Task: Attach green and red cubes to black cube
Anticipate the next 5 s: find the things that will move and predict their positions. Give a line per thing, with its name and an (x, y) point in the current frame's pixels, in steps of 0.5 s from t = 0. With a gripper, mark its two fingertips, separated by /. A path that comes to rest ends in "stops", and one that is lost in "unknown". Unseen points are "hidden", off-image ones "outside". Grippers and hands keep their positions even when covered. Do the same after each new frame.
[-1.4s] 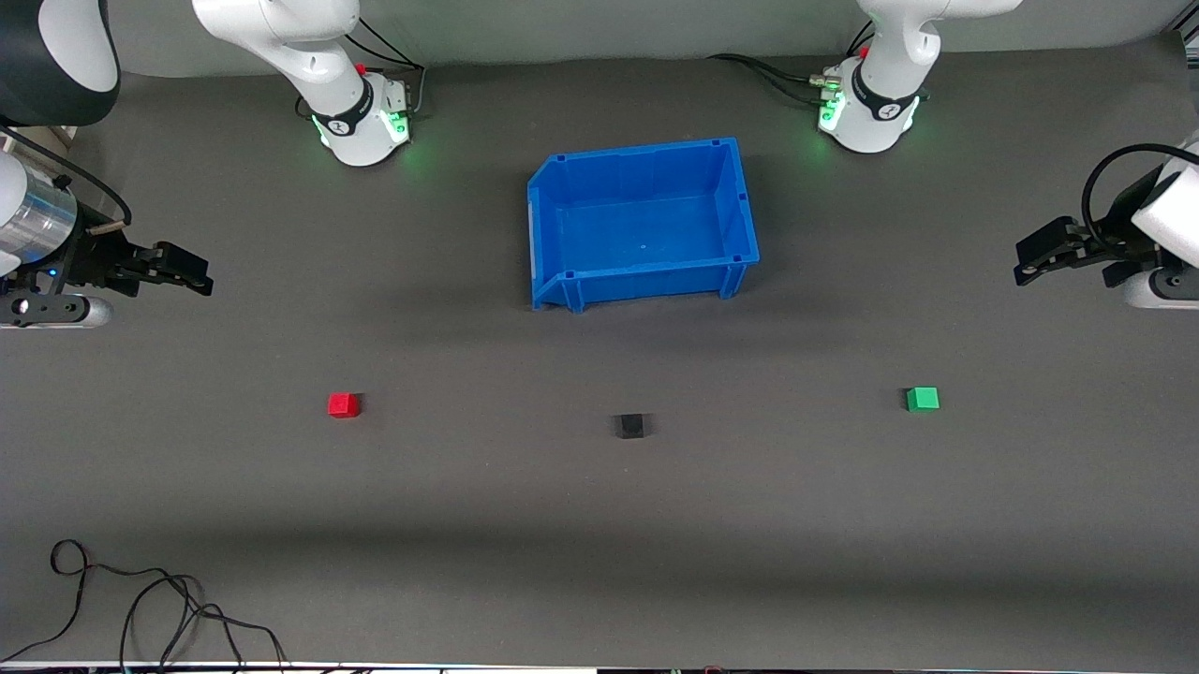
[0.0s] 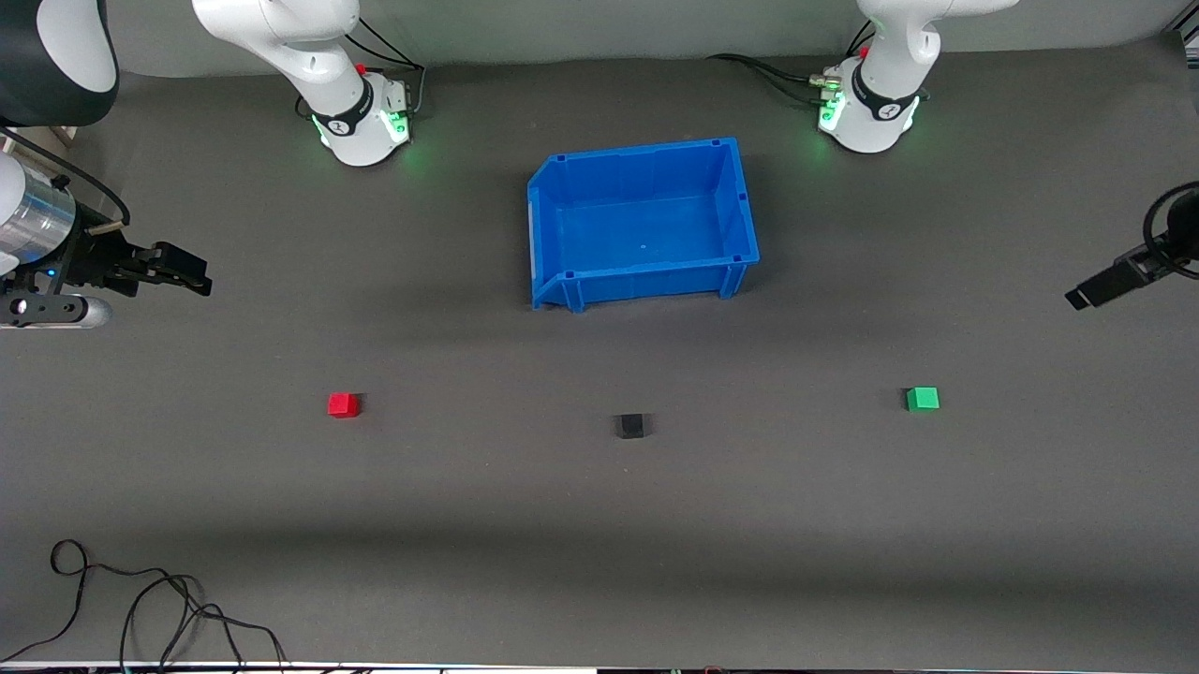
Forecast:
green cube: (922, 399) (922, 399) (922, 399) (922, 399) (922, 399) (922, 399) (922, 399) (922, 399) (926, 408) (932, 421) (899, 443)
robot's left gripper: (1074, 302)/(1133, 266) (1102, 334)/(1109, 270) (1097, 362)/(1075, 291) (1059, 391)/(1043, 325) (1008, 416)/(996, 359) (966, 424)/(957, 373) (945, 423)/(936, 375) (931, 425)/(922, 378) (923, 417)/(918, 394) (930, 425)/(924, 404) (900, 462)/(894, 439)
robot's right gripper: (140, 291)/(207, 290) (159, 322)/(224, 321) (218, 370)/(275, 370) (270, 395)/(321, 394) (302, 411)/(349, 410) (311, 415)/(357, 415) (325, 417)/(363, 417) (331, 418)/(360, 418) (334, 418)/(356, 419) stops

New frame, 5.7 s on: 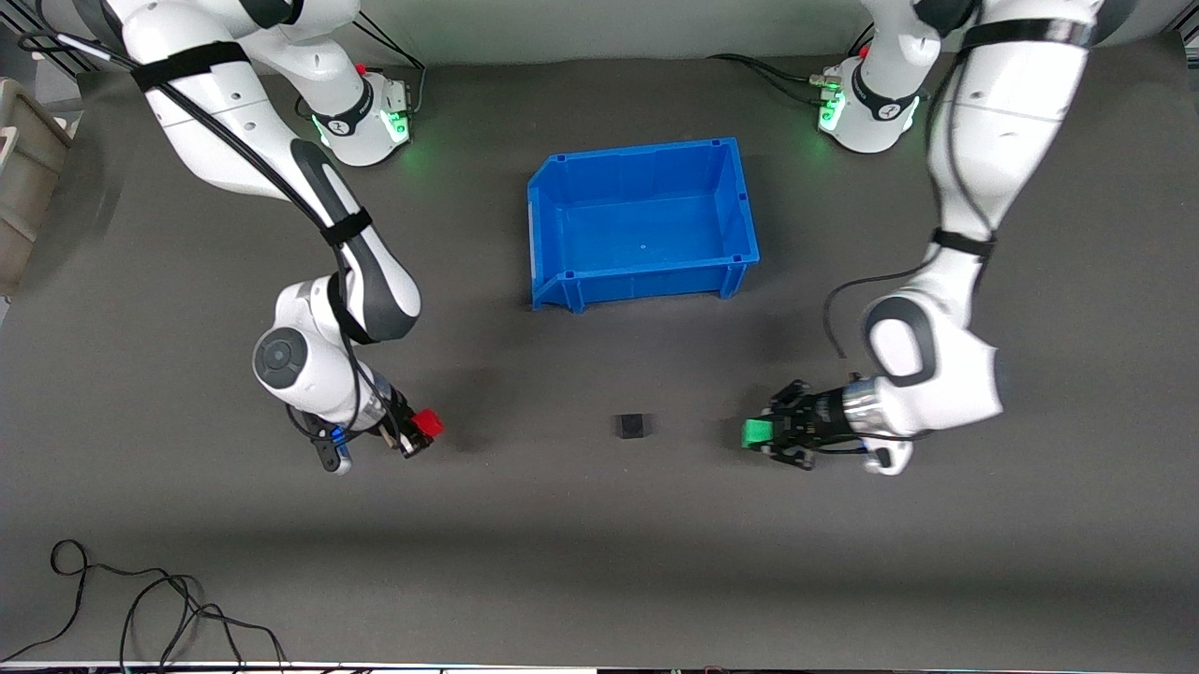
red cube: (427, 423) (477, 430) (527, 436) (568, 431) (590, 423) (597, 420) stops
green cube: (757, 433) (715, 431) (676, 430) (658, 427) (650, 426) stops
robot's left gripper: (753, 448)/(753, 426) (701, 448)/(699, 427) (672, 443)/(670, 423) (655, 443)/(652, 422) (646, 438)/(643, 418) (645, 448)/(640, 407) (722, 473)/(722, 419) (894, 442)/(910, 389) (992, 396)/(1022, 351) (1006, 378)/(1046, 339) (1019, 378)/(1063, 343)
robot's right gripper: (418, 425)/(428, 442) (479, 434)/(481, 455) (522, 431)/(521, 452) (562, 425)/(561, 445) (588, 411)/(587, 431) stops

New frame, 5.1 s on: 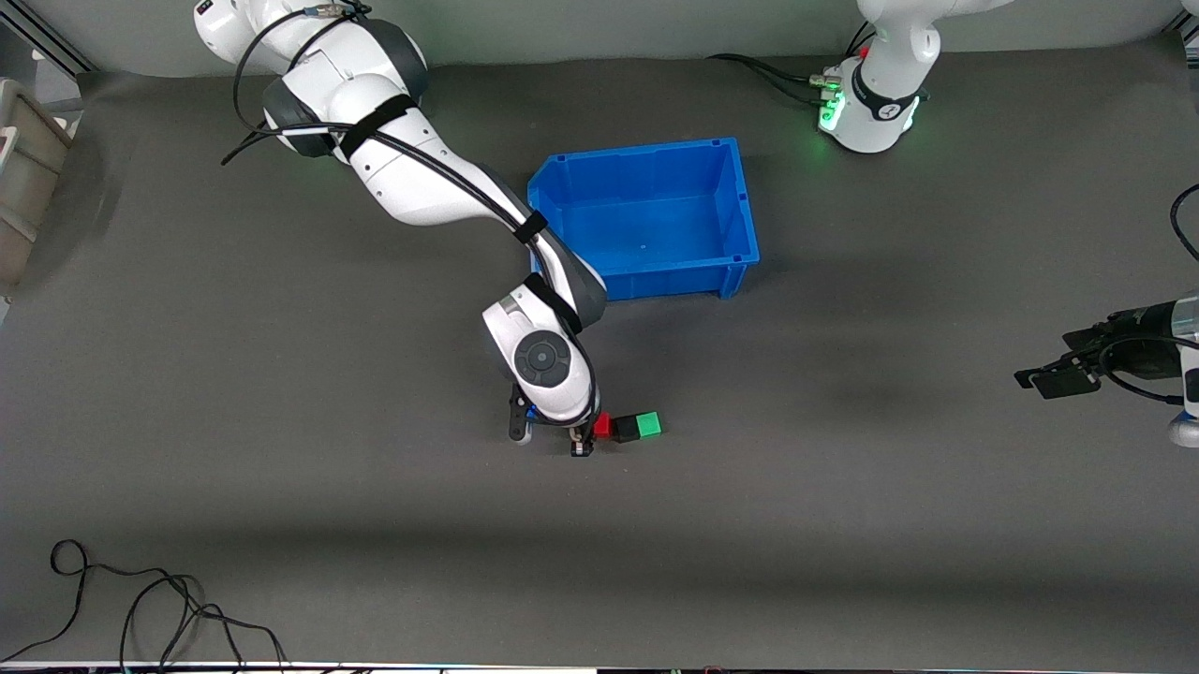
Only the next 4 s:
robot's left gripper: (1020, 379)/(1065, 343) (1020, 379)/(1065, 344) (1021, 379)/(1069, 347) (1040, 364)/(1107, 351) (1053, 312)/(1130, 309) (1019, 301)/(1099, 302) (1028, 287)/(1109, 288) stops
robot's right gripper: (592, 418)/(592, 439) (596, 430)/(595, 450) (596, 424)/(597, 463) (541, 390)/(556, 446) (319, 299)/(361, 355) (165, 269)/(226, 296) (109, 308)/(172, 314) (118, 298)/(183, 301) (120, 300)/(185, 302)

